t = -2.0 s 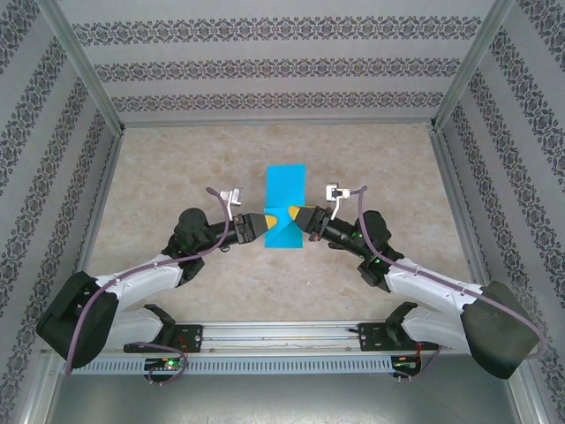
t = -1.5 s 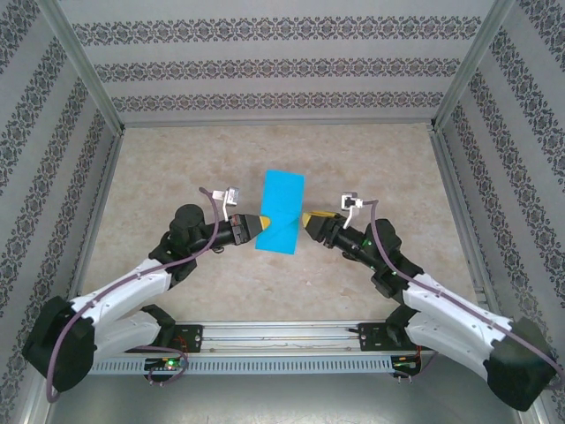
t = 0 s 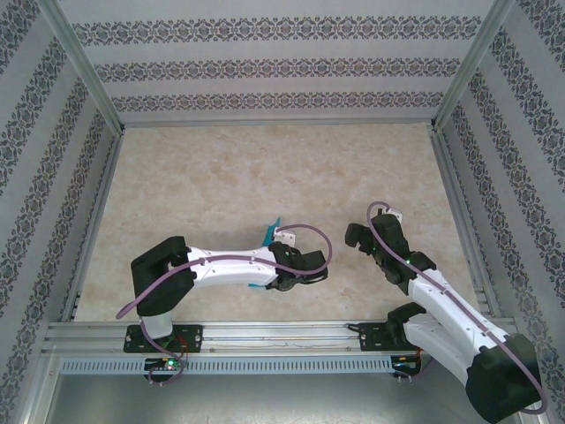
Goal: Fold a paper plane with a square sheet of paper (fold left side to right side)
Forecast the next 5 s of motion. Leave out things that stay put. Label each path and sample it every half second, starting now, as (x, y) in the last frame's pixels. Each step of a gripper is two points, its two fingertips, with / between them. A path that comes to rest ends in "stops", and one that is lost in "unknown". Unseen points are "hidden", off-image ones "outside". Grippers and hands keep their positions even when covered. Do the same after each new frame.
robot's left gripper: (271, 262)/(272, 262) (283, 257)/(294, 257) (259, 238)/(270, 237) (238, 237)/(252, 237) (242, 247)/(254, 246) (251, 255)/(260, 253) (252, 259)/(261, 257) (257, 258)/(264, 256) (262, 257)/(262, 257) stops
robot's right gripper: (354, 230)/(384, 238) (342, 234)/(368, 242) (305, 249)/(315, 251) (287, 250)/(287, 250) (285, 252)/(285, 252) (285, 251)/(285, 251) (285, 251)/(285, 251) (285, 251)/(285, 251) (285, 248)/(291, 248) (280, 275)/(292, 264) (261, 291)/(274, 269)

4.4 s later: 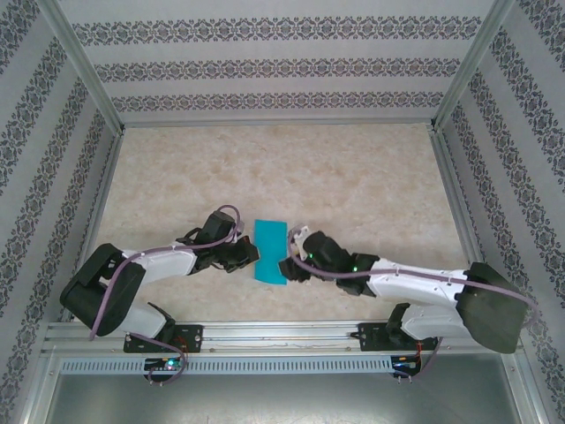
robot's left gripper: (259, 257)/(259, 257) (257, 256)/(257, 256) (258, 257)/(258, 257) (258, 258)/(258, 258) (251, 254)/(258, 250) (262, 244)/(264, 243) (276, 244)/(277, 244) stops
robot's right gripper: (281, 262)/(293, 256) (266, 294)/(278, 272) (256, 282)/(266, 265) (259, 274)/(263, 269) (267, 274)/(267, 274) (275, 277)/(275, 277) (271, 277)/(271, 277) (279, 276)/(279, 276) (284, 269)/(284, 269) (286, 268)/(286, 268) (289, 266)/(289, 266)

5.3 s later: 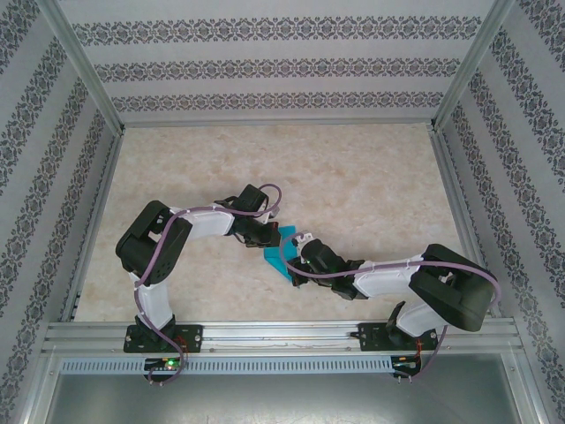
robot's left gripper: (279, 245)/(279, 245) (279, 245)/(279, 245) (279, 245)/(279, 245) (279, 245)/(279, 245) (279, 244)/(279, 244) (267, 231)/(267, 231) (271, 250)/(271, 250) (277, 256)/(277, 256) stops
robot's right gripper: (289, 263)/(289, 263) (290, 262)/(290, 262) (291, 262)/(291, 262) (291, 262)/(291, 262) (290, 262)/(290, 262) (290, 262)/(290, 262) (290, 262)/(290, 262) (290, 262)/(290, 262) (289, 262)/(289, 262) (289, 262)/(289, 262) (291, 256)/(298, 255)

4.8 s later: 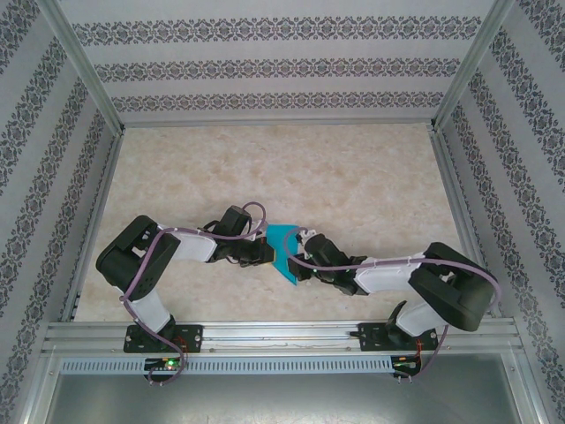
robot's left gripper: (275, 260)/(275, 260) (275, 260)/(275, 260) (275, 259)/(275, 259) (275, 260)/(275, 260) (276, 260)/(276, 260) (276, 259)/(276, 259) (276, 259)/(276, 259) (276, 259)/(276, 259) (276, 259)/(276, 259) (273, 247)/(273, 247) (280, 264)/(280, 264)
robot's right gripper: (290, 261)/(294, 260) (291, 263)/(293, 263) (286, 276)/(287, 276) (286, 279)/(287, 279) (287, 282)/(288, 282) (287, 284)/(287, 284) (293, 290)/(293, 290) (283, 275)/(283, 275) stops

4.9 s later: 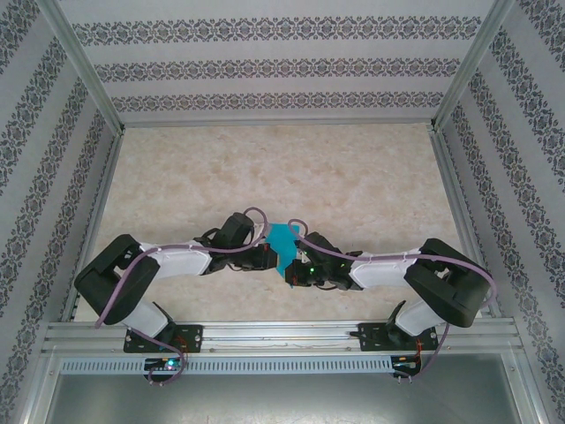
robot's left gripper: (279, 262)/(279, 262) (282, 267)/(282, 267) (283, 264)/(283, 264) (275, 254)/(275, 254) (256, 238)/(256, 238) (258, 240)/(258, 240) (282, 256)/(282, 256) stops

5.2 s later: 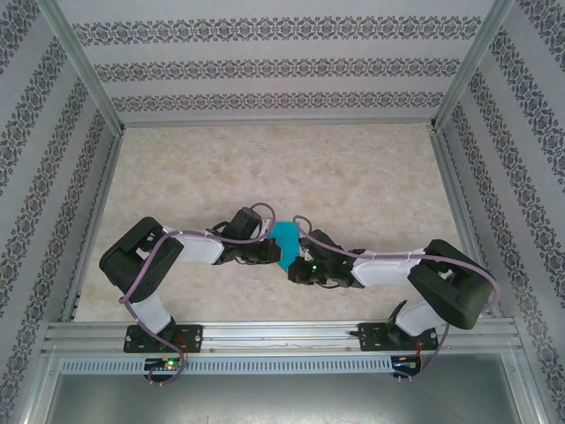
robot's left gripper: (280, 257)/(280, 257) (281, 257)/(281, 257) (273, 252)/(277, 251) (248, 241)/(255, 240) (244, 243)/(252, 240) (258, 236)/(266, 233) (268, 231)/(268, 231) stops
robot's right gripper: (289, 276)/(289, 276) (301, 279)/(303, 280) (308, 258)/(319, 258) (289, 254)/(300, 252) (290, 251)/(290, 251) (294, 250)/(294, 250) (296, 251)/(296, 251) (300, 248)/(310, 245) (275, 268)/(292, 258) (279, 269)/(294, 259) (284, 268)/(291, 262)

